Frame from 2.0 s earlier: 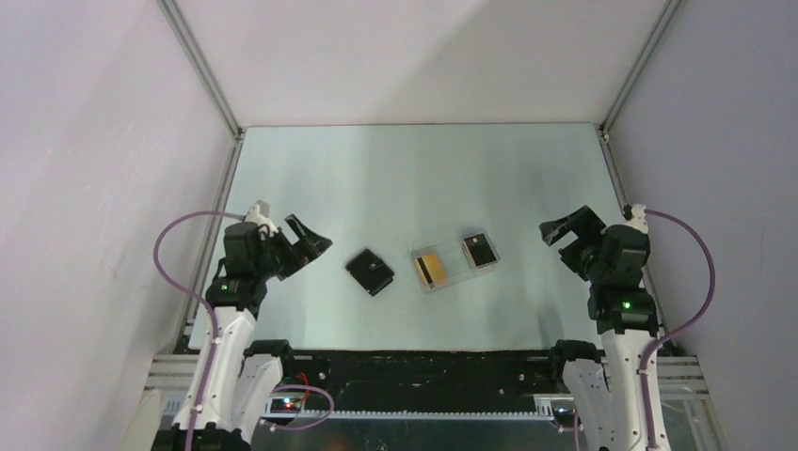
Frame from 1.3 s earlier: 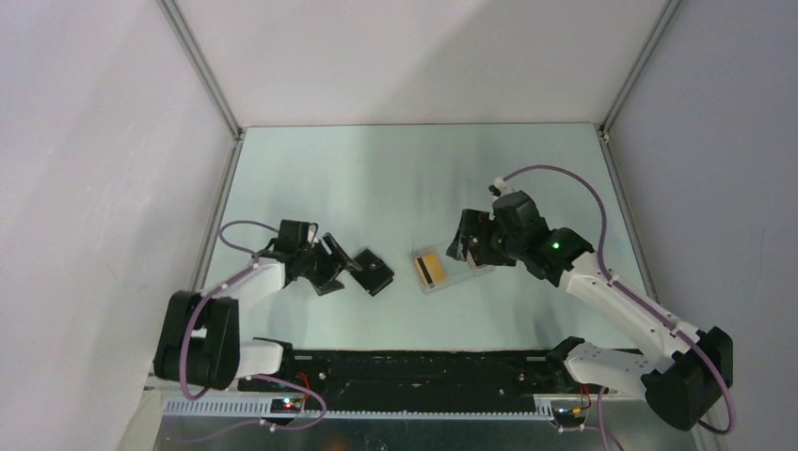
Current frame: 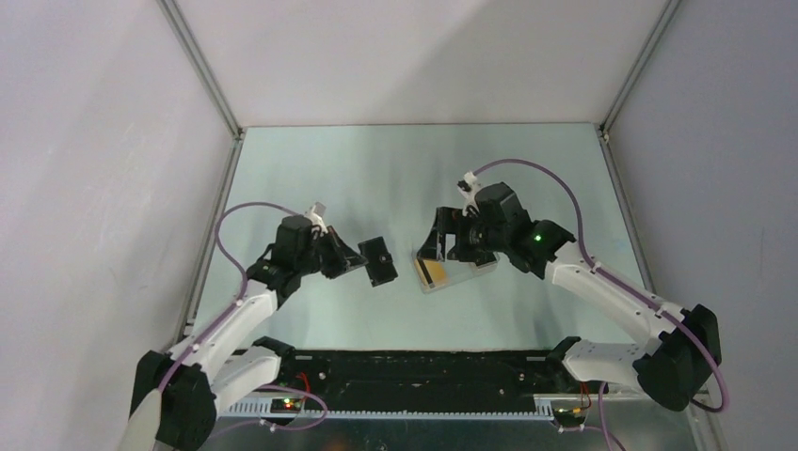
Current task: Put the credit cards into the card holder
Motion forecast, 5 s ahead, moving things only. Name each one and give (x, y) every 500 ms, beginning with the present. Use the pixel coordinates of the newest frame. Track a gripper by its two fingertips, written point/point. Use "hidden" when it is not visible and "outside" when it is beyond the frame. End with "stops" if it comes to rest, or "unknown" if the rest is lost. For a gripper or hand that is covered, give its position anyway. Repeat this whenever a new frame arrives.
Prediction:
black card holder: (378, 260) (400, 252) (401, 260) (403, 259) (406, 260) (415, 244) (415, 239) (400, 239) (395, 241) (399, 248) (399, 251)
robot's left gripper: (366, 260)/(366, 260) (384, 250)/(384, 250) (388, 257)/(388, 257) (387, 258)/(387, 258) (379, 255)/(393, 253) (391, 244)/(402, 248) (410, 251)/(416, 253) (404, 249)/(404, 249) (394, 249)/(394, 249) (403, 259)/(403, 259) (401, 261)/(401, 261)
robot's right gripper: (418, 255)/(445, 256) (397, 257)/(422, 257) (398, 248)/(411, 247) (401, 244)/(404, 244) (402, 245)/(402, 245) (418, 225)/(418, 225) (416, 222)/(416, 222) (421, 223)/(435, 231) (403, 249)/(422, 253) (398, 251)/(414, 253) (401, 253)/(412, 253)

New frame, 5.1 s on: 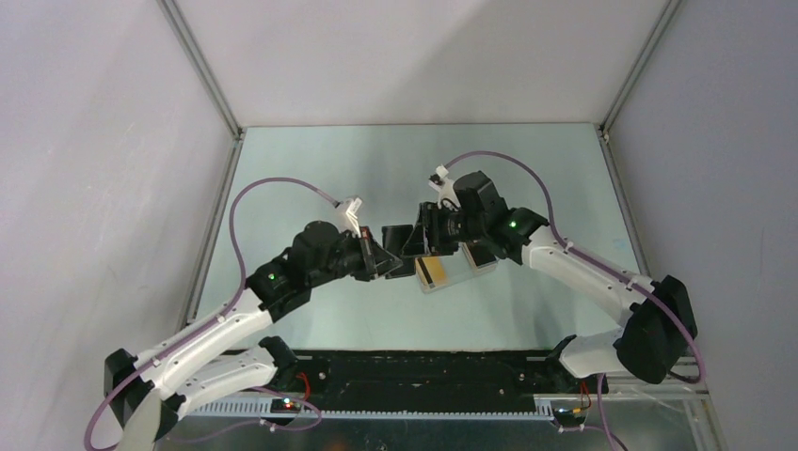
black card holder: (399, 252) (399, 252) (401, 253) (407, 253) (410, 250) (413, 248) (441, 239) (456, 267) (457, 283) (444, 289) (442, 284)
robot's left gripper: (400, 261)/(400, 261) (401, 261)/(401, 261) (401, 262)/(401, 262) (408, 262)/(408, 262) (412, 261)/(412, 261) (408, 257)/(416, 260) (378, 241)/(404, 247) (395, 238)/(415, 262) (416, 245)/(424, 276) (437, 235)/(433, 276) (465, 243)/(450, 284)
robot's right gripper: (402, 252)/(413, 252) (431, 244)/(446, 243) (442, 234)/(458, 234) (425, 238)/(442, 238) (430, 251)/(438, 252) (435, 248)/(435, 248) (455, 237)/(455, 237) (458, 246)/(458, 246) (465, 260)/(465, 260) (462, 273)/(462, 273) (460, 274)/(460, 274)

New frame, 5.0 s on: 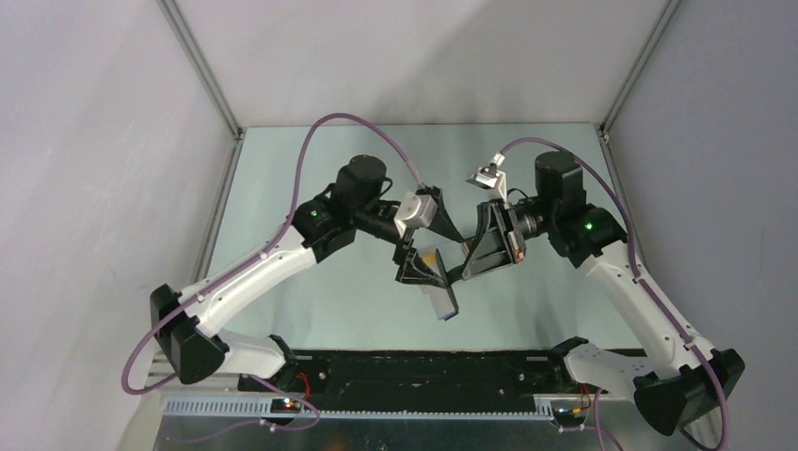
black card holder: (441, 284) (452, 299) (462, 285) (454, 260) (451, 258) (455, 247) (464, 233) (466, 233) (463, 239) (460, 244) (458, 249)
robot's left gripper: (464, 244)/(449, 284) (464, 267)/(455, 283) (463, 270)/(463, 270) (453, 239)/(453, 239) (448, 232)/(450, 236) (423, 224)/(436, 243) (419, 233)/(429, 248) (426, 232)/(434, 244) (434, 231)/(440, 244) (434, 233)/(440, 246) (430, 238)/(438, 249)
robot's right gripper: (460, 274)/(460, 274) (466, 266)/(466, 266) (472, 252)/(466, 245) (471, 258)/(477, 243) (448, 257)/(448, 257) (452, 246)/(452, 246) (465, 229)/(465, 229) (465, 232)/(465, 232) (462, 239)/(462, 239) (457, 243)/(457, 243) (455, 248)/(455, 248)

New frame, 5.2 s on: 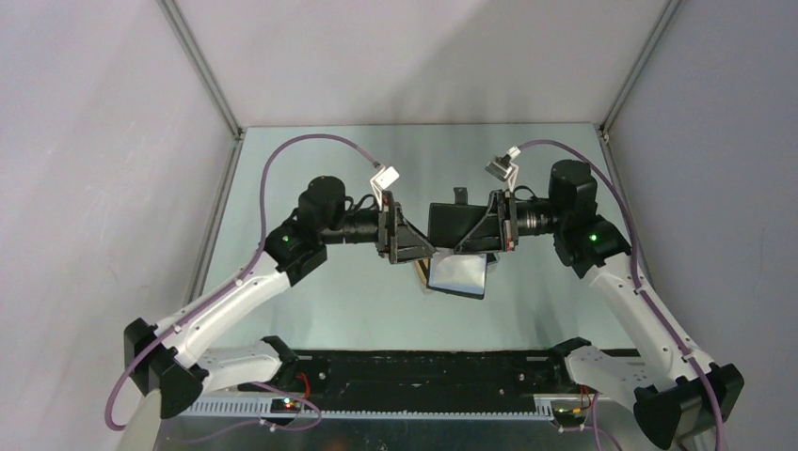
black card holder: (458, 250) (457, 244) (457, 240) (458, 238) (459, 237) (457, 241) (453, 243) (454, 238) (449, 229) (443, 224) (438, 221)
robot's left gripper: (429, 240)/(438, 251) (421, 241)/(431, 256) (420, 243)/(429, 257) (425, 247)/(435, 260) (418, 246)/(428, 258) (423, 243)/(432, 256) (430, 234)/(438, 248) (442, 241)/(442, 241) (441, 231)/(441, 231) (428, 226)/(428, 226) (428, 221)/(428, 221)
robot's right gripper: (454, 249)/(454, 249) (453, 246)/(453, 246) (454, 237)/(454, 237) (455, 236)/(455, 236) (456, 235)/(456, 235) (456, 238)/(456, 238) (451, 243)/(451, 243) (448, 236)/(449, 239) (471, 221)/(478, 228) (478, 239)/(484, 238) (459, 246)/(470, 242)

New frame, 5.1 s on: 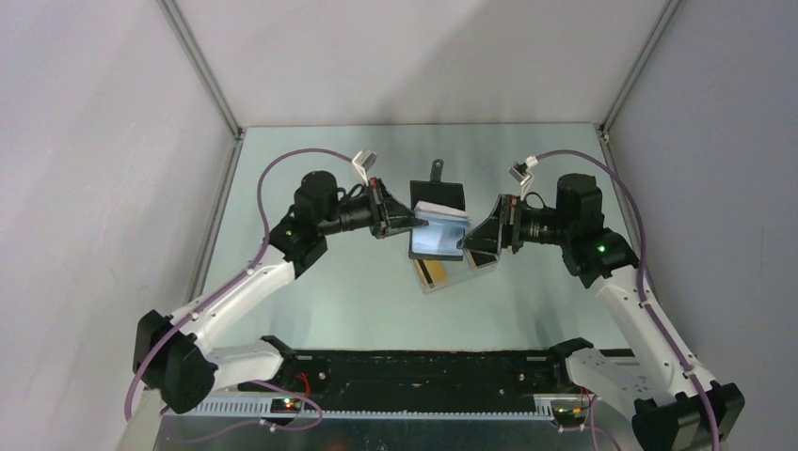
robot's left gripper: (428, 221)/(428, 221) (432, 229)/(432, 229) (431, 227)/(434, 226) (433, 212)/(438, 212) (440, 213)/(441, 213) (440, 211)/(440, 211) (440, 203)/(440, 203) (423, 214)/(429, 200) (421, 217)/(426, 204) (432, 217)/(434, 213) (434, 216)/(434, 216)
robot's right gripper: (458, 243)/(470, 239) (450, 215)/(459, 217) (448, 217)/(448, 217) (446, 224)/(446, 224) (445, 226)/(445, 226) (456, 230)/(462, 228) (449, 245)/(451, 239) (450, 232)/(450, 232) (448, 229)/(448, 229) (446, 230)/(446, 230) (442, 230)/(443, 233)

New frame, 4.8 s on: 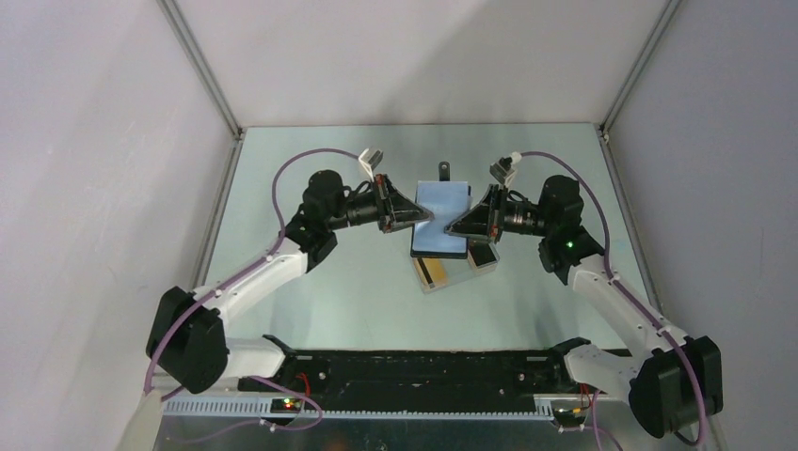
black card holder: (440, 221) (439, 222) (432, 222) (399, 237) (382, 257) (376, 279) stops
robot's left gripper: (434, 216)/(434, 216) (432, 220)/(436, 214) (431, 220)/(431, 220) (393, 229)/(393, 229) (378, 262)/(378, 262) (371, 281)/(377, 278) (346, 273)/(368, 267) (343, 255)/(366, 251) (347, 256)/(370, 252) (378, 262)/(397, 259) (401, 256)/(417, 254)
robot's right gripper: (444, 230)/(444, 230) (443, 233)/(443, 233) (439, 232)/(439, 232) (442, 245)/(454, 253) (443, 264)/(455, 268) (439, 268)/(454, 271) (438, 270)/(453, 272) (437, 273)/(444, 274) (441, 275)/(441, 275) (431, 258)/(445, 259) (430, 267)/(444, 269)

